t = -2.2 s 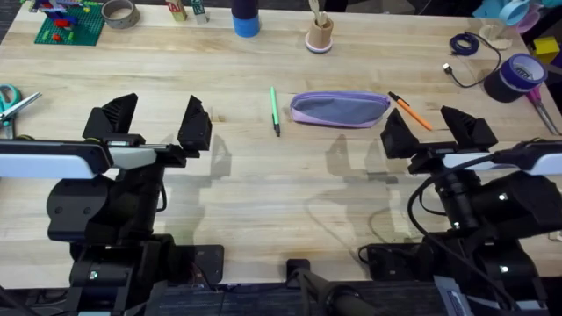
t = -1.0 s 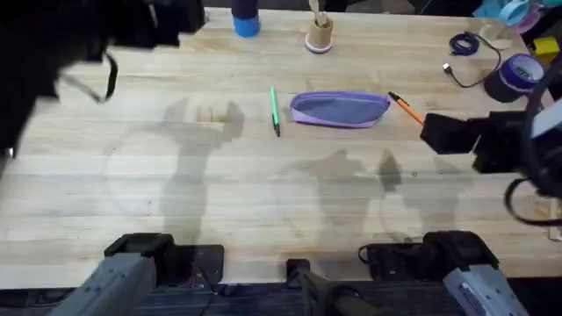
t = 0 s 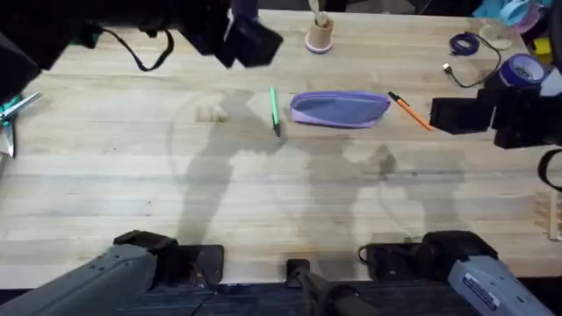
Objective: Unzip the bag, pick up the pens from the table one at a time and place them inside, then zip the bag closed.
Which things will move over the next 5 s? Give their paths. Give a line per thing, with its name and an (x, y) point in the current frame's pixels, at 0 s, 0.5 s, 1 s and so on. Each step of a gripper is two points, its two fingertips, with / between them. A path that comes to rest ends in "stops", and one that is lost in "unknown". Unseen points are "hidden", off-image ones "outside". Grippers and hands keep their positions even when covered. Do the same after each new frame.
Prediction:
robot's left gripper: outside/(275, 33) (295, 35)/(312, 91) (304, 56)/(317, 102) (305, 67)/(316, 107) (306, 79)/(316, 113) (308, 80)/(316, 109) (313, 95)/(313, 96) stops
robot's right gripper: (440, 107)/(501, 101) (440, 107)/(501, 101) (440, 108)/(501, 102) (440, 108)/(501, 102) (440, 108)/(501, 102) (440, 108)/(501, 102) (440, 108)/(500, 102) (423, 106)/(473, 98) (451, 78)/(474, 80) (449, 70)/(456, 79) (446, 72)/(454, 82)

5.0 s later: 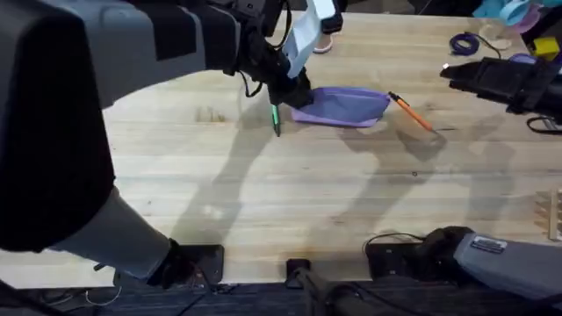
robot's right gripper: (446, 72)/(454, 82) (428, 80)/(434, 92) (427, 82)/(435, 93) (415, 81)/(427, 86) (397, 93)/(404, 101) (385, 94)/(391, 101) (380, 95)/(387, 101) (382, 96)/(385, 99) (384, 98)/(384, 98) (390, 91)/(390, 91) (398, 79)/(398, 79)

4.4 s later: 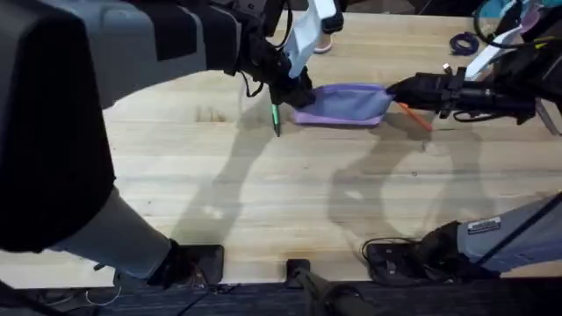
robot's left gripper: (315, 95)/(315, 96) (316, 96)/(316, 96) (316, 97)/(316, 97) (315, 97)/(315, 97) (313, 97)/(313, 97) (314, 97)/(314, 97) (315, 97)/(315, 97) (315, 97)/(315, 97) (314, 96)/(315, 98) (311, 80)/(319, 114) (304, 55)/(318, 91)
robot's right gripper: (390, 92)/(390, 92) (396, 81)/(396, 81) (397, 78)/(397, 78) (368, 81)/(368, 81) (322, 84)/(322, 84) (305, 85)/(317, 92) (337, 74)/(350, 87) (359, 76)/(380, 75) (370, 63)/(400, 46) (372, 64)/(403, 46) (370, 43)/(400, 21)

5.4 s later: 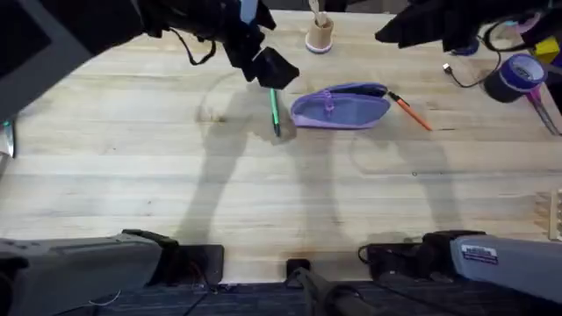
robot's right gripper: (379, 34)/(379, 33) (374, 58)/(374, 58) (374, 73)/(374, 73) (371, 74)/(371, 74) (364, 83)/(364, 83) (352, 95)/(352, 95) (347, 99)/(347, 99) (349, 117)/(344, 85) (362, 103)/(362, 66) (433, 83)/(458, 54) (438, 102)/(466, 80)

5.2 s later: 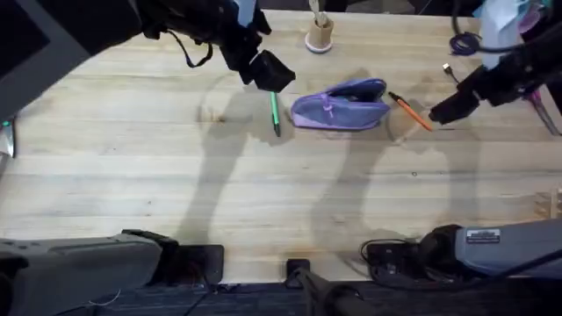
orange pen: (410, 111) (410, 111) (410, 111) (410, 101) (409, 83) (408, 65) (375, 64) (360, 74) (357, 84) (354, 91) (351, 99)
robot's right gripper: (432, 115)/(458, 93) (421, 127)/(447, 105) (405, 130)/(426, 110) (408, 126)/(415, 119) (413, 121)/(413, 121) (419, 79)/(419, 79) (385, 75)/(385, 75) (374, 85)/(374, 85) (367, 95)/(367, 95) (360, 103)/(360, 103) (357, 124)/(350, 86)

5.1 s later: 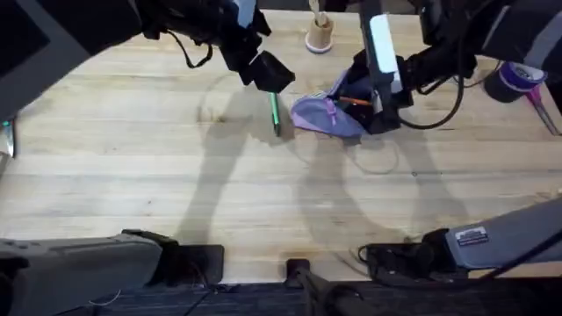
orange pen: (350, 100) (341, 98) (338, 105) stops
robot's left gripper: (272, 33)/(294, 71) (272, 33)/(294, 71) (271, 35)/(292, 73) (240, 36)/(273, 61) (239, 59)/(277, 58) (244, 60)/(285, 61) (249, 79)/(287, 71) (254, 74)/(292, 64) (252, 88)/(287, 80) (248, 89)/(283, 84) (252, 91)/(277, 87)
robot's right gripper: (355, 124)/(347, 86) (343, 114)/(339, 73) (355, 93)/(363, 46) (375, 89)/(392, 39) (374, 88)/(393, 41) (374, 105)/(390, 61) stops

